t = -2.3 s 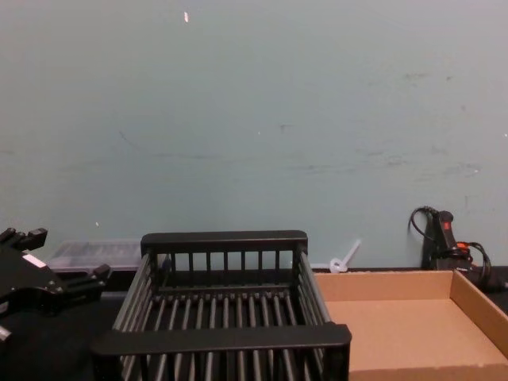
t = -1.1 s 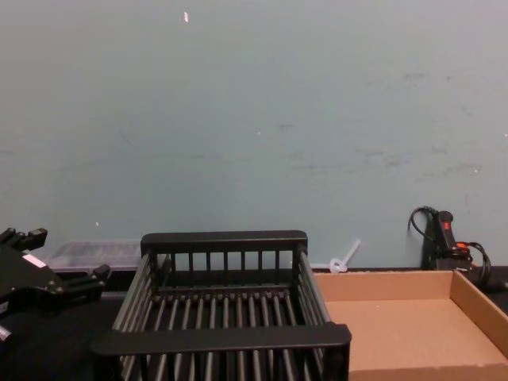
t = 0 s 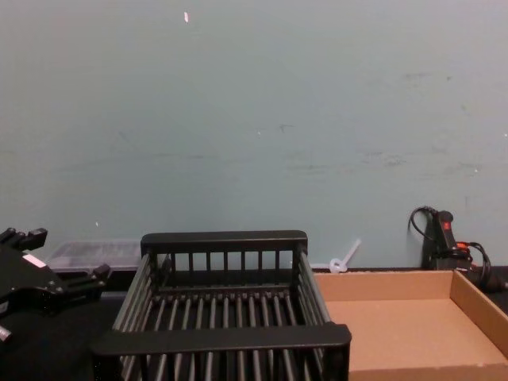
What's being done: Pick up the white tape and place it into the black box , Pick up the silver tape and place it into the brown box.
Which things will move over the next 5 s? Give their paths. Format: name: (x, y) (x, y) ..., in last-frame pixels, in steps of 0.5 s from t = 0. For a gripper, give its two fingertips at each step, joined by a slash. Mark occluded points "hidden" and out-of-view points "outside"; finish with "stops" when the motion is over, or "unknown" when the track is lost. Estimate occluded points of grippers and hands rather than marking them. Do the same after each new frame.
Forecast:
white tape roll: hidden hidden hidden hidden hidden (421, 286) (363, 276) (312, 272) (286, 272) (281, 277) (275, 311)
right gripper: outside outside outside outside outside (435, 266)/(441, 260) (377, 255)/(384, 249) (327, 251)/(333, 244) (301, 249)/(309, 242) (297, 249)/(306, 241) (288, 252)/(311, 238)

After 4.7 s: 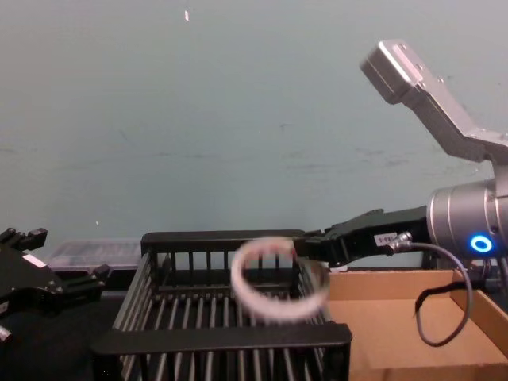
white tape roll: (279, 279) (272, 333) (269, 354) stops
right gripper: (295, 248)/(306, 240) (283, 254)/(314, 236) (277, 258)/(320, 233) (284, 257)/(330, 230) (330, 255)/(375, 226) (396, 300)/(434, 261) (421, 365)/(459, 324) (439, 379)/(473, 362) outside outside outside

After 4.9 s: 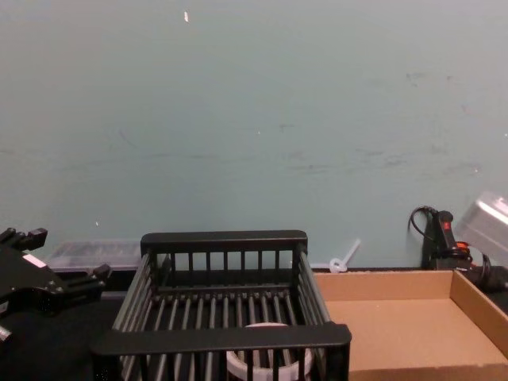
silver tape roll: hidden hidden hidden hidden hidden hidden hidden (477, 359) (435, 323) (435, 311) (434, 316)
right gripper: outside outside outside outside outside outside outside outside (434, 310)/(448, 301) (435, 299)/(449, 291) (432, 301)/(450, 290)

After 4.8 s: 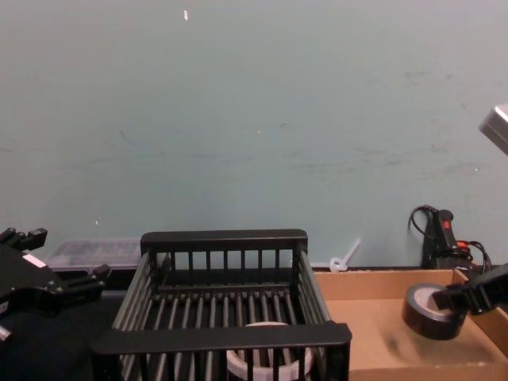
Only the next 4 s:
silver tape roll: (434, 312) (434, 323) (434, 334) (433, 345) stops
right gripper: (434, 299)/(448, 291) (429, 303)/(453, 289) (423, 306)/(457, 287) (418, 310)/(462, 284) (444, 257)/(496, 228) (464, 280)/(506, 254) (469, 290)/(506, 264) stops

